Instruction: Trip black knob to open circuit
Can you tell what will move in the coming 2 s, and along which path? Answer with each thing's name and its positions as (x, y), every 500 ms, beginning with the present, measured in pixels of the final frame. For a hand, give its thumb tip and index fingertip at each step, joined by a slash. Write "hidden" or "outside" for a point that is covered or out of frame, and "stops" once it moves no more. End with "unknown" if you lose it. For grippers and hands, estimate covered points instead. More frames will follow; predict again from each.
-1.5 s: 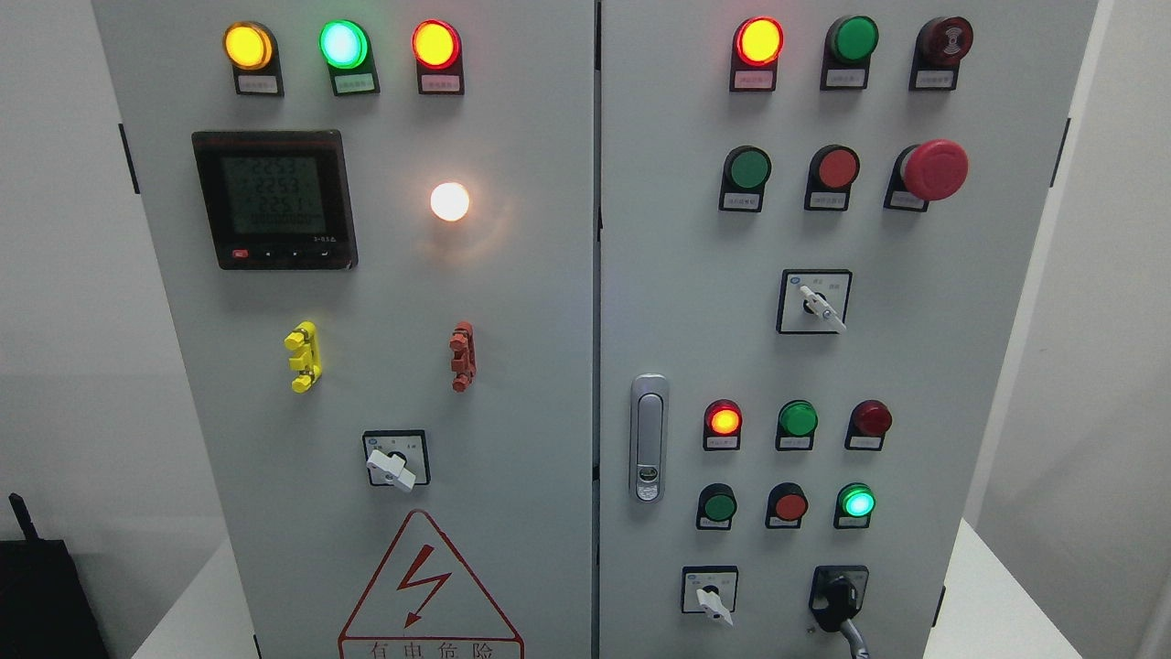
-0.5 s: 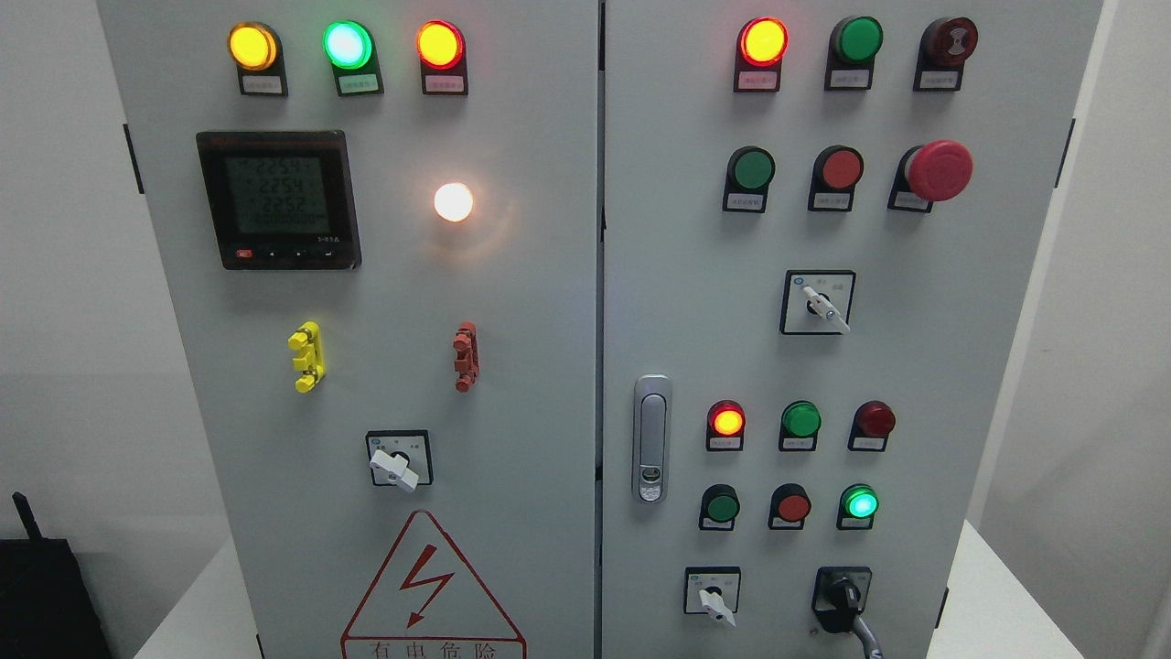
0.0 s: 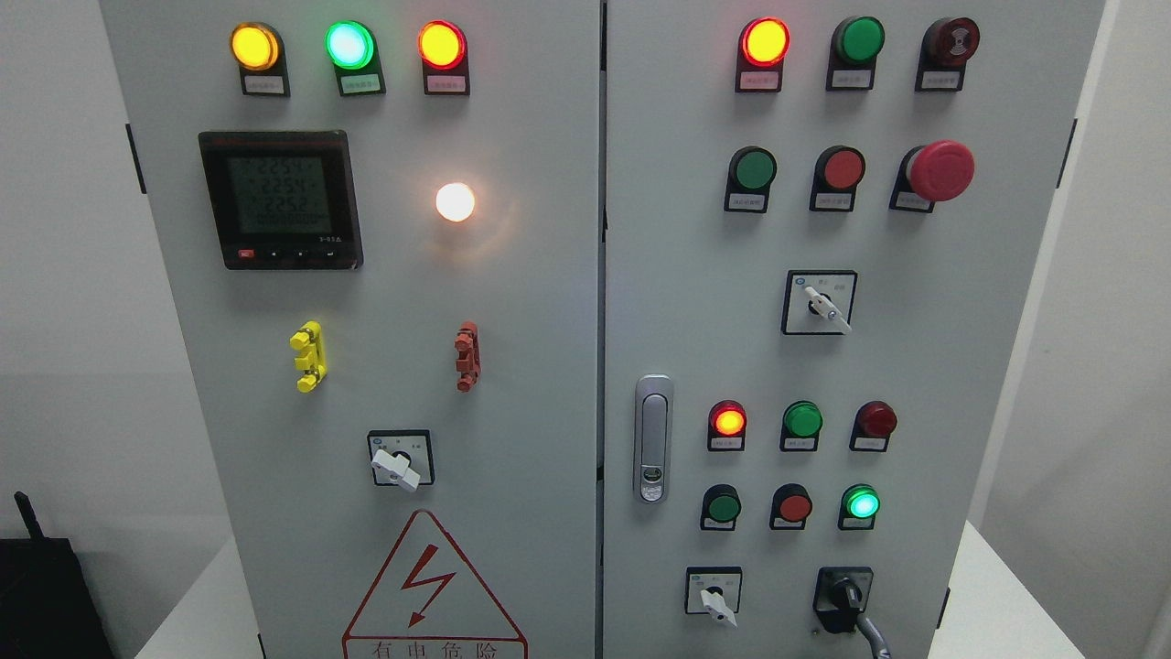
robot hand: (851, 657)/(860, 617) (856, 657)/(867, 626) (869, 657)/(880, 646) outside outside

